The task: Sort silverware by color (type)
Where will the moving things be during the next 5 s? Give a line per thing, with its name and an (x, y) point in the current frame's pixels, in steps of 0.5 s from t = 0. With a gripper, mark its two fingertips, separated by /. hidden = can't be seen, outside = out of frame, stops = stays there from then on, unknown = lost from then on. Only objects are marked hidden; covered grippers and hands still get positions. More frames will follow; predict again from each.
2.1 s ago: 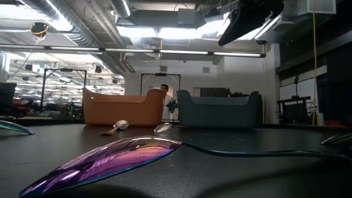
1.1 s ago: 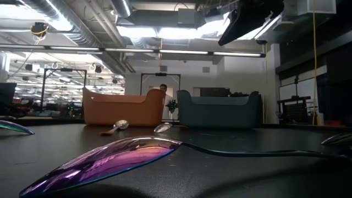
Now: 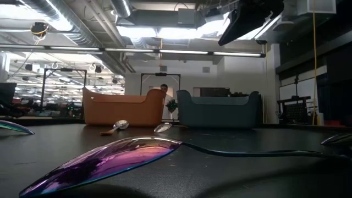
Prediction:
iridescent spoon: (13, 127) (13, 127) (13, 127) (13, 127) (13, 127) (13, 127) (13, 127) (15, 125) (20, 120) (54, 92) (89, 62)
robot's left gripper: outside (10, 63)/(11, 61) (14, 69)/(15, 67) (1, 75)/(4, 72) outside outside outside outside outside (46, 101)/(46, 101) (103, 61)/(103, 61)

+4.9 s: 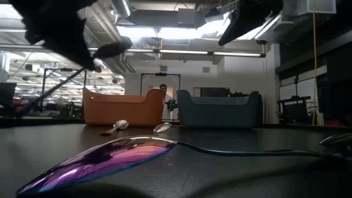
iridescent spoon: (81, 70) (117, 29) (127, 42) (166, 20) (207, 32) (217, 16) hidden hidden hidden hidden hidden
robot's left gripper: (92, 70)/(93, 70) (124, 16)/(125, 15) (131, 23)/(131, 22) (160, 42)/(161, 42) outside outside outside outside outside outside outside
robot's right gripper: (223, 42)/(220, 44) (208, 22)/(206, 26) (203, 1)/(200, 9) (216, 29)/(214, 33) (239, 30)/(236, 35) (238, 5)/(235, 13) (240, 19)/(238, 25) outside outside outside outside

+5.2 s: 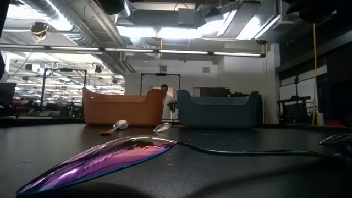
iridescent spoon: hidden hidden hidden hidden hidden hidden hidden hidden hidden (215, 8) (194, 32)
robot's left gripper: outside outside outside outside outside outside outside outside (216, 33)/(217, 28) (176, 32)/(174, 24) outside
robot's right gripper: outside outside outside outside outside outside outside outside outside outside (237, 29)/(237, 29)

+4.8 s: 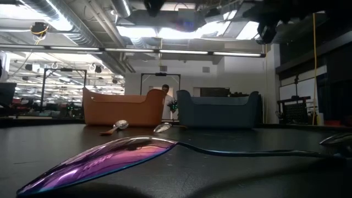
iridescent spoon: (202, 22) (183, 46) (162, 47) (161, 51) (161, 53) (161, 54) (159, 51) (156, 45) (156, 45) (157, 46) (150, 43)
robot's left gripper: outside outside (184, 19)/(185, 13) (182, 38)/(184, 33) (181, 41)/(182, 36) (182, 40)/(184, 35) (184, 39)/(186, 34) (182, 40)/(184, 35) (183, 38)/(183, 37) (183, 38)/(183, 37) (178, 35)/(178, 35)
robot's right gripper: (243, 15)/(243, 15) (220, 31)/(220, 31) (200, 29)/(200, 29) (198, 33)/(198, 33) (198, 33)/(198, 33) (198, 33)/(198, 33) (198, 34)/(198, 34) (195, 27)/(195, 27) (196, 26)/(196, 26) (196, 26)/(196, 27) (198, 20)/(196, 30)

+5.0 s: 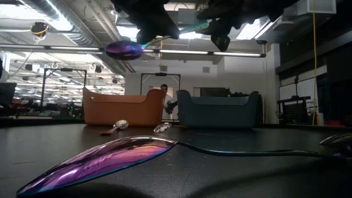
robot's left gripper: (178, 35)/(178, 35) outside outside outside outside outside outside outside outside outside (122, 27)/(121, 24)
robot's right gripper: (198, 20)/(196, 30) (203, 12)/(201, 23) (204, 14)/(202, 25) (204, 14)/(202, 25) (203, 15)/(201, 25) (203, 15)/(201, 25) (203, 15)/(201, 26) (203, 15)/(201, 26) (202, 18)/(201, 28) (201, 22)/(199, 31) (192, 45)/(190, 50)

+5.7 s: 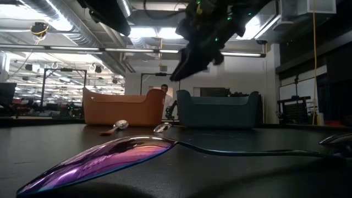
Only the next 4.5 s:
silver spoon with wooden handle: (169, 128) (169, 128) (169, 128) (169, 128) (170, 127) (173, 125) (178, 122) (187, 113) (231, 70) (289, 24)
robot's left gripper: (130, 35)/(129, 33) (130, 35)/(129, 33) (130, 35)/(130, 33) (130, 34)/(130, 32) (130, 34)/(130, 32) (130, 34)/(130, 32) (130, 34)/(130, 32) (130, 34)/(130, 32) (123, 33)/(123, 30) (123, 32)/(123, 29)
robot's right gripper: (175, 78)/(172, 78) (177, 110)/(172, 108) (176, 122)/(171, 119) (177, 127)/(172, 124) (177, 127)/(173, 124) (175, 125)/(175, 125) (175, 125)/(175, 125) (187, 116)/(187, 116) (223, 77)/(223, 77) (314, 10)/(314, 10)

